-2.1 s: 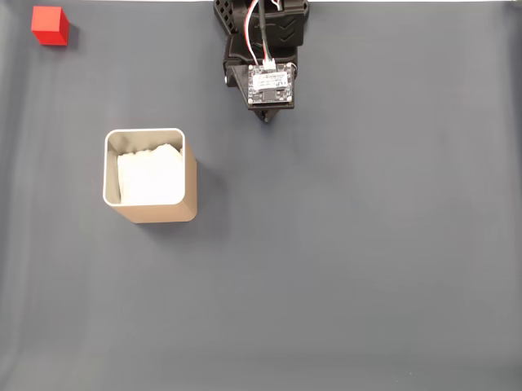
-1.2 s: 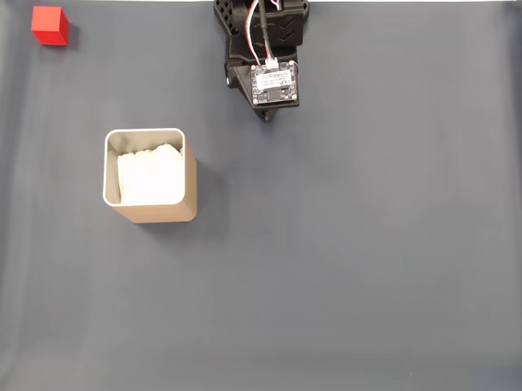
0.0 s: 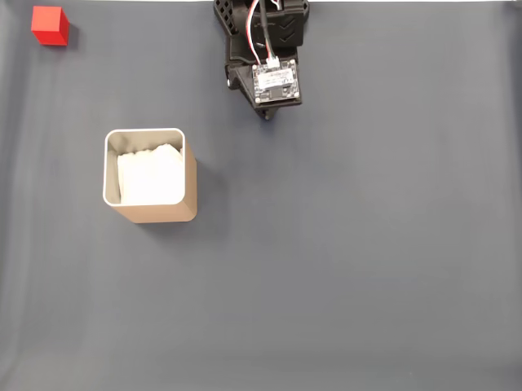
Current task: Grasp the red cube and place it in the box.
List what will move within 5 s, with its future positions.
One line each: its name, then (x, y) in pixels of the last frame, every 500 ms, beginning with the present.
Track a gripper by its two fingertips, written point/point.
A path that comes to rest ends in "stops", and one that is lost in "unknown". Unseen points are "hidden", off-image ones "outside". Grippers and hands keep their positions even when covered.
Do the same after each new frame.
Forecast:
black robot gripper: (265, 119)/(269, 120) (265, 146)/(270, 147) (268, 166)/(275, 167) (251, 180)/(259, 180) (182, 178)/(189, 180) (100, 144)/(105, 148) (42, 92)/(46, 96) (17, 59)/(21, 64) (13, 40)/(17, 45) (19, 22)/(23, 27) (23, 8)/(27, 12)

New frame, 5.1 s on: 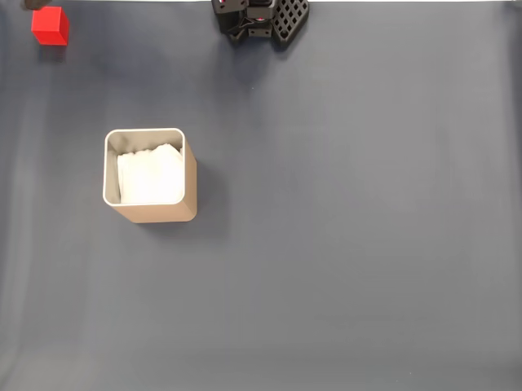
black robot gripper: (24, 5)/(28, 9) outside outside (29, 0)/(52, 28) (30, 0)/(60, 42) (29, 0)/(57, 53) (29, 0)/(48, 60) (33, 5)/(43, 62) (37, 10)/(46, 65) (40, 14)/(48, 67) (40, 17)/(45, 69)

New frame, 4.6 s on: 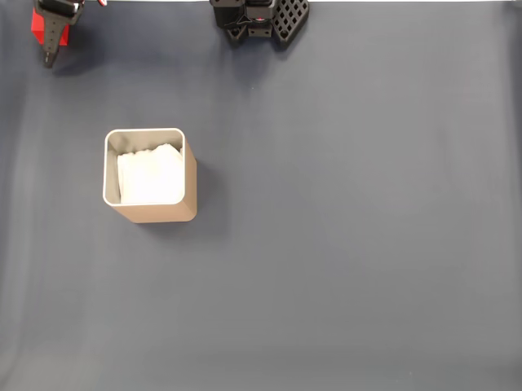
red cube: (51, 26) (51, 26) (50, 27) (50, 27) (51, 28) (50, 29) (42, 25) (33, 22) (20, 20) (15, 20) (26, 36)
black robot gripper: (41, 15)/(48, 68) (40, 17)/(45, 69) (40, 18)/(43, 62) (40, 19)/(42, 55) (41, 20)/(43, 54) (40, 20)/(42, 53) (31, 17)/(35, 51) (22, 14)/(28, 49) (6, 13)/(14, 47) (0, 14)/(9, 50) (3, 29)/(28, 72)

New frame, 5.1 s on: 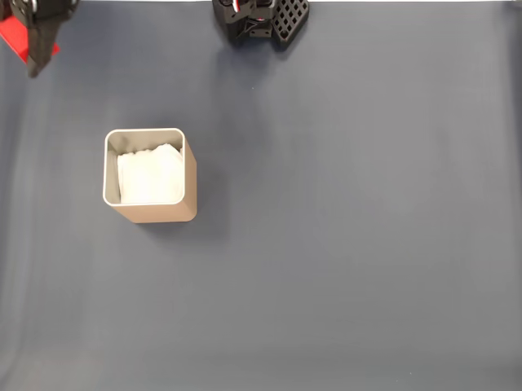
red cube: (28, 39) (68, 100) (135, 129) (138, 147) (137, 159) (134, 159) (132, 156) (130, 153) (144, 169) (149, 183) (146, 186)
black robot gripper: (3, 32)/(32, 77) (47, 106)/(88, 138) (115, 144)/(160, 162) (118, 159)/(162, 179) (117, 170)/(159, 192) (113, 169)/(155, 192) (112, 166)/(153, 189) (110, 164)/(151, 187) (108, 165)/(172, 194) (106, 165)/(193, 199) (103, 166)/(190, 200)

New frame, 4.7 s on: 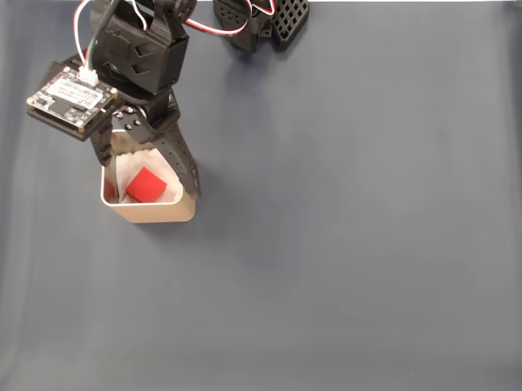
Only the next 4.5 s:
black robot gripper: (105, 165)/(197, 198) (102, 167)/(185, 202) (108, 170)/(164, 197) (154, 169)/(166, 177) (219, 158)/(226, 159) (243, 147)/(250, 148) (244, 140)/(251, 141) (245, 131)/(250, 132) (245, 120)/(250, 122) (245, 119)/(250, 120)

